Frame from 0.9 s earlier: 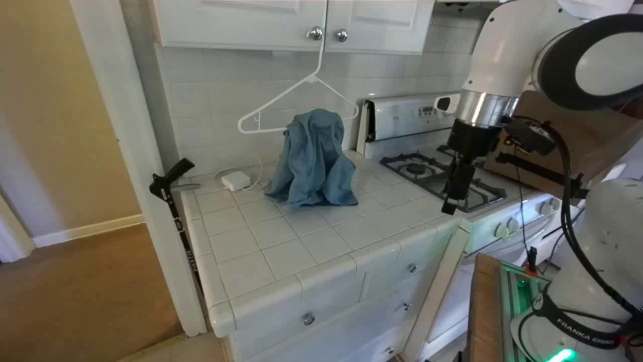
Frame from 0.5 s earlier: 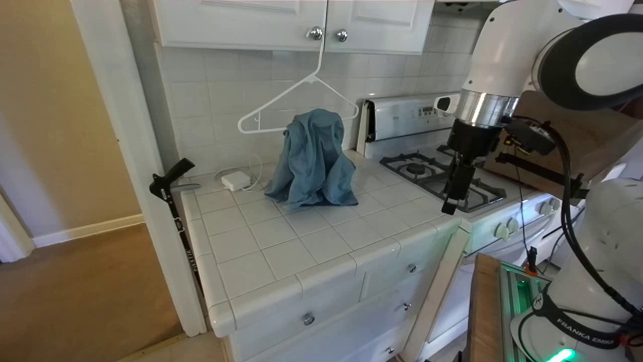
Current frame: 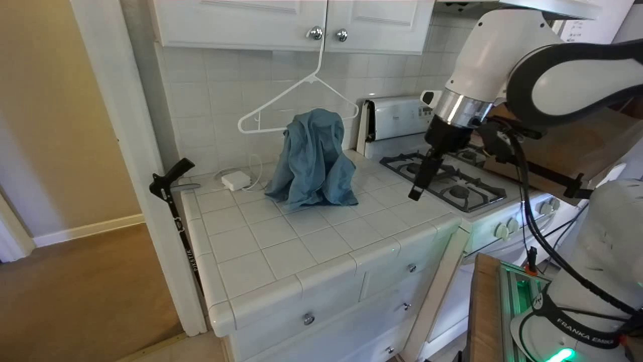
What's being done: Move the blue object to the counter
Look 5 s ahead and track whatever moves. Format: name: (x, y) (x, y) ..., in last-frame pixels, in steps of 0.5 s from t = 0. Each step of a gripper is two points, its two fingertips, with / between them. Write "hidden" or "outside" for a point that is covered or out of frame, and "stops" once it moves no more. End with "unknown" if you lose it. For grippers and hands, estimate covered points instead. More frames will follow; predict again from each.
blue cloth: (312, 164) (312, 164) (312, 164) (312, 164) (312, 165) (312, 166) (314, 168) (320, 172) (328, 180) (335, 188) (340, 194)
white plastic hanger: (303, 99) (303, 99) (303, 99) (303, 99) (303, 99) (304, 99) (305, 99) (308, 100) (315, 101) stops
gripper: (421, 181)/(413, 197) (387, 171)/(376, 181) (373, 156)/(361, 166) (358, 146)/(339, 158) (341, 146)/(328, 152) (331, 153)/(329, 154) (340, 163)/(339, 164) (357, 184)/(357, 185) (373, 213)/(373, 214) (387, 232)/(387, 232) (400, 246)/(400, 247)

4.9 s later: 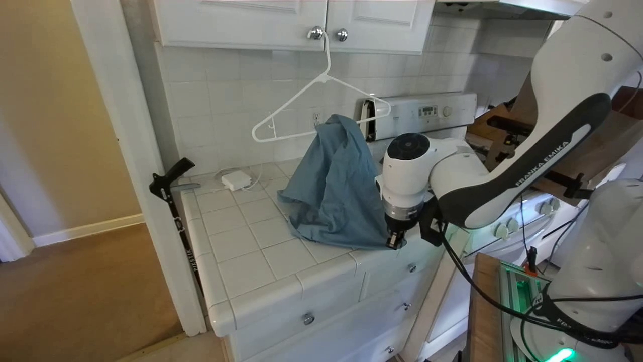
blue cloth: (339, 192) (342, 198) (345, 201) (354, 208) (355, 220) (354, 210) (352, 198) (349, 202) (347, 203) (342, 202) (338, 200)
white plastic hanger: (323, 103) (301, 97) (303, 97) stops
gripper: (397, 243)/(396, 244) (403, 251)/(403, 252) (406, 255)/(405, 255) (414, 268)/(413, 268) (399, 238)/(399, 238) (376, 167)/(376, 167) (374, 163)/(374, 163) (369, 177)/(368, 177) (367, 176)/(367, 176) (354, 173)/(354, 173) (345, 180)/(342, 181)

